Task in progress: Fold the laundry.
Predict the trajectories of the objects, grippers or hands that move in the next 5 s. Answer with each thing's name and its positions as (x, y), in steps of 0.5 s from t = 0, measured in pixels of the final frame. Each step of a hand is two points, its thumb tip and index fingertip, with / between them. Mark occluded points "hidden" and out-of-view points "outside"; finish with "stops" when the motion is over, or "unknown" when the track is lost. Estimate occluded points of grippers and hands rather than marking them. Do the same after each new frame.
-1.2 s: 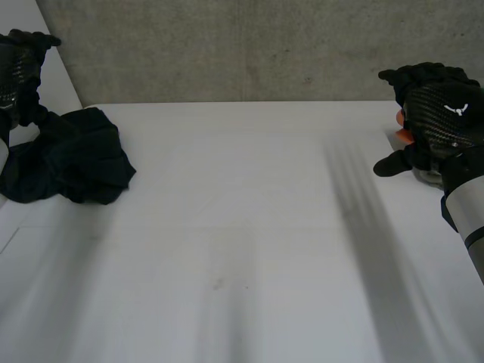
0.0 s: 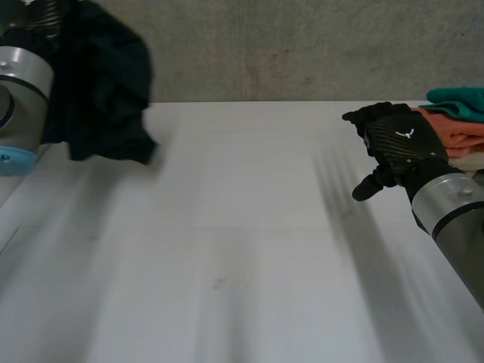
dark navy shorts: (98, 87) (181, 165) (232, 212) (215, 200) (225, 205) (235, 219) (229, 219) (228, 201) (227, 178) (246, 167) (268, 220)
left robot hand: (70, 17)/(79, 2) (118, 139)/(134, 87) (149, 218)/(166, 163) (179, 163)/(188, 142) (259, 145)/(294, 103) (163, 220)/(179, 152) (150, 241)/(154, 215) (149, 179)/(154, 167) (144, 98)/(150, 89) (157, 150)/(163, 137) (148, 211)/(160, 152)
right robot hand: (355, 197)/(343, 116) (345, 214)/(326, 136) (332, 235)/(308, 159) (332, 241)/(310, 166) (365, 221)/(351, 148) (339, 243)/(305, 172) (307, 251)/(289, 217) (311, 198)/(300, 178) (323, 130)/(314, 117) (335, 182)/(322, 165) (348, 222)/(318, 164)

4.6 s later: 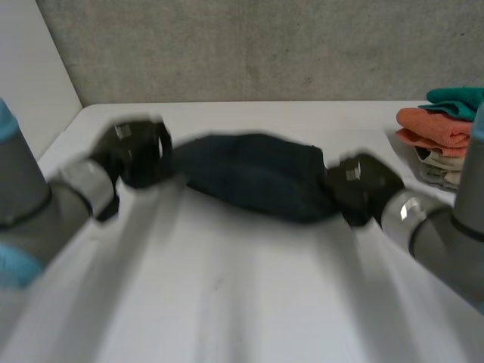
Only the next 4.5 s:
dark navy shorts: (253, 175) (272, 231) (274, 224) (276, 218) (306, 188) (299, 194) (299, 198) (268, 185) (247, 105) (231, 42)
left robot hand: (164, 174)/(169, 160) (144, 221)/(158, 150) (155, 201)/(165, 162) (166, 181)/(172, 175) (156, 150)/(162, 123) (205, 220)/(215, 178) (222, 213)/(231, 198) (147, 154)/(157, 144) outside outside
right robot hand: (337, 206)/(324, 189) (351, 226)/(317, 157) (335, 199)/(313, 157) (319, 171)/(309, 156) (348, 108)/(333, 106) (335, 117)/(320, 117) (333, 123)/(318, 122) (365, 119)/(352, 119) outside outside

